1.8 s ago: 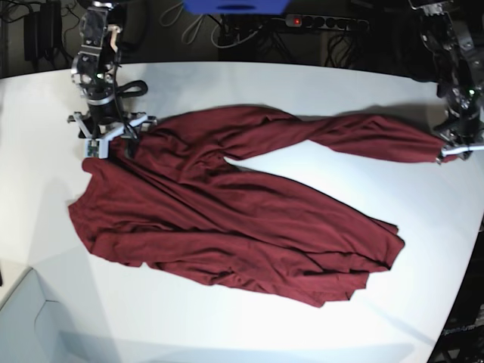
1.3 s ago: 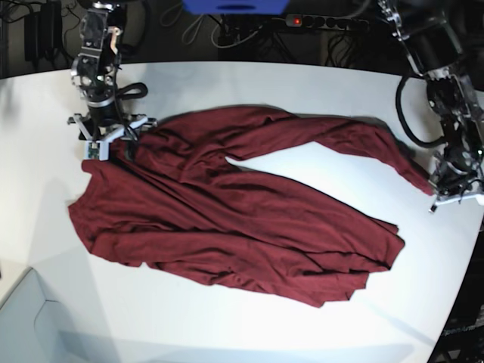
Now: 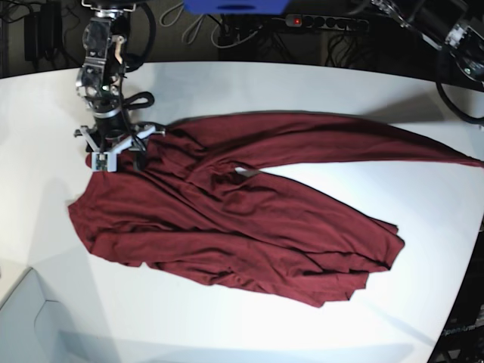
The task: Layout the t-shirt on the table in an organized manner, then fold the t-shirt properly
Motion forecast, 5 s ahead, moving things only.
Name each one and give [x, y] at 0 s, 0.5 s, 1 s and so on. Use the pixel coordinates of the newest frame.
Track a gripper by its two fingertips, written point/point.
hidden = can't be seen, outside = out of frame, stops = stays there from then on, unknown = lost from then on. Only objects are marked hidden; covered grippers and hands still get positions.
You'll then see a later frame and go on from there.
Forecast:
dark red long-sleeved t-shirt: [239, 204] [239, 203] [242, 205] [240, 203] [237, 202] [231, 198] [220, 189] [212, 183] stops
robot's left gripper: outside [467, 166]/[467, 167] [472, 187]/[471, 188] [480, 195]/[475, 214] [427, 193]/[415, 210] [436, 185]/[424, 199] [387, 202]/[376, 217] [379, 211]/[365, 224] [375, 222]/[375, 223] [349, 257]/[348, 257] [338, 274]/[338, 275]
robot's right gripper: [140, 171]/[118, 170] [147, 168]/[125, 167] [139, 164]/[117, 164] [132, 155]/[110, 155] [140, 152]/[117, 151] [93, 131]/[72, 127] [91, 143]/[69, 140] stops

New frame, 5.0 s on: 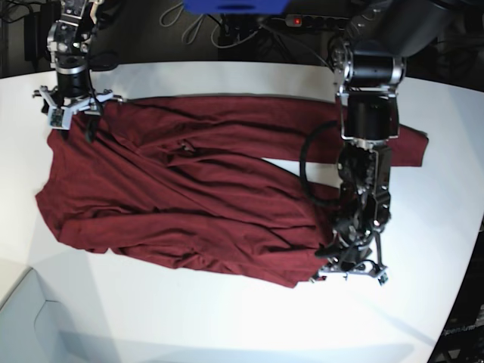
dark red long-sleeved t-shirt: [212, 183] [209, 184] [208, 184] [207, 184] [207, 184] [207, 184] [207, 184] [208, 184] [221, 181] [250, 175] [251, 174]
robot's left gripper: [338, 274]/[338, 275] [335, 300]/[335, 300] [330, 310]/[330, 310] [329, 287]/[328, 287] [353, 271]/[331, 289] [355, 241]/[340, 253] [350, 236]/[340, 244] [346, 245]/[345, 246] [392, 228]/[391, 229] [422, 185]/[421, 186] [427, 170]/[426, 170]
robot's right gripper: [91, 142]/[68, 139] [90, 143]/[68, 140] [91, 143]/[68, 140] [91, 143]/[69, 140] [91, 143]/[69, 140] [97, 147]/[74, 145] [96, 147]/[74, 145] [96, 147]/[74, 145] [96, 147]/[74, 144] [106, 146]/[84, 144] [117, 163]/[94, 163]

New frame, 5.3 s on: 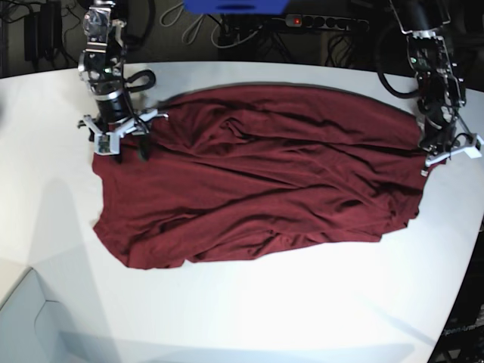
dark red long-sleeved t-shirt: [251, 173] [251, 170] [249, 165] stops
robot's left gripper: [435, 164]/[435, 165] [435, 157]/[435, 158] [441, 146]/[441, 147] [438, 136]/[433, 152] [454, 192]/[447, 210] [398, 216]/[386, 232] [381, 220]/[373, 231] [372, 220]/[364, 230] [375, 220]/[367, 230] [376, 217]/[367, 226] [373, 214]/[373, 215]
robot's right gripper: [145, 162]/[123, 163] [125, 166]/[104, 166] [111, 169]/[90, 168] stops

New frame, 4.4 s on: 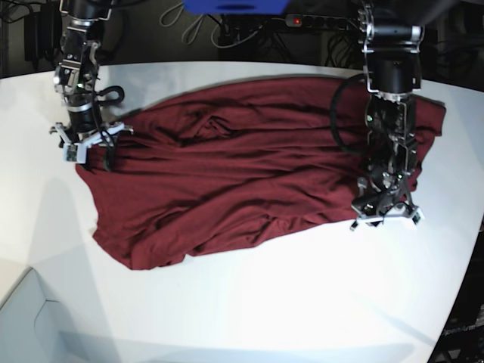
dark red long-sleeved t-shirt: [250, 163] [250, 164] [251, 165] [254, 170] [259, 179] [262, 186] [259, 184] [259, 184] [259, 184] [260, 181] [267, 170]
robot's left gripper: [376, 218]/[367, 227] [374, 213]/[371, 217] [378, 220]/[378, 220] [383, 258]/[382, 258] [390, 319]/[390, 319] [413, 339]/[413, 339] [416, 354]/[416, 355] [408, 304]/[407, 304] [396, 208]/[396, 208] [410, 186]/[410, 186] [427, 158]/[427, 158]
robot's right gripper: [111, 168]/[90, 167] [111, 168]/[90, 167] [111, 168]/[90, 167] [111, 168]/[90, 167] [110, 169]/[90, 167] [110, 168]/[90, 167] [110, 168]/[90, 167] [104, 183]/[82, 182] [141, 183]/[118, 186] [149, 167]/[128, 171] [148, 138]/[127, 145]

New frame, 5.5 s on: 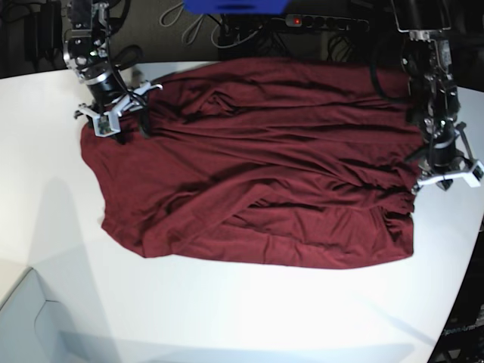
robot's left gripper: [442, 189]/[442, 189] [424, 204]/[420, 209] [418, 207]/[407, 222] [410, 213]/[410, 214] [426, 285]/[425, 286] [429, 349]/[428, 350] [425, 313]/[424, 314] [435, 290]/[435, 291] [432, 277]/[431, 278] [432, 277]/[432, 278] [434, 297]/[433, 298]
robot's right gripper: [149, 137]/[127, 143] [149, 137]/[127, 144] [149, 139]/[127, 145] [148, 143]/[126, 149] [148, 146]/[126, 152] [143, 148]/[121, 154] [121, 203]/[98, 207] [180, 239]/[157, 253] [193, 249]/[173, 260] [184, 243]/[182, 244] [163, 288]/[161, 288]

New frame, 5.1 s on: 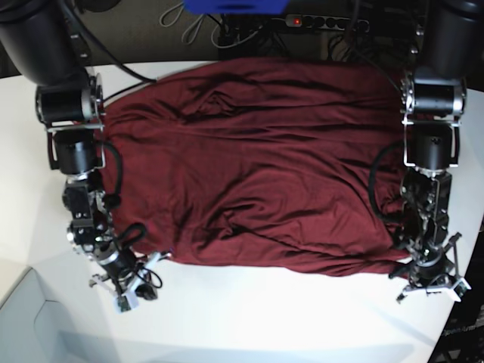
dark red long-sleeved t-shirt: [271, 163] [271, 163] [272, 163] [271, 163] [271, 163] [271, 163] [271, 163] [271, 163] [271, 163] [275, 163] [281, 163]
robot's left gripper: [434, 295]/[433, 296] [435, 294]/[434, 295] [441, 324]/[440, 326] [439, 302]/[415, 325] [398, 230]/[389, 237] [427, 212]/[420, 219] [446, 252]/[439, 259] [370, 212]/[370, 212] [404, 199]/[404, 199] [438, 183]/[438, 183] [452, 184]/[452, 184]
robot's right gripper: [154, 298]/[153, 298] [197, 268]/[183, 275] [187, 250]/[171, 258] [181, 233]/[165, 243] [177, 204]/[160, 211] [171, 184]/[155, 192] [168, 182]/[152, 190] [162, 184]/[145, 191] [153, 183]/[136, 189] [147, 187]/[131, 192] [147, 187]/[131, 192]

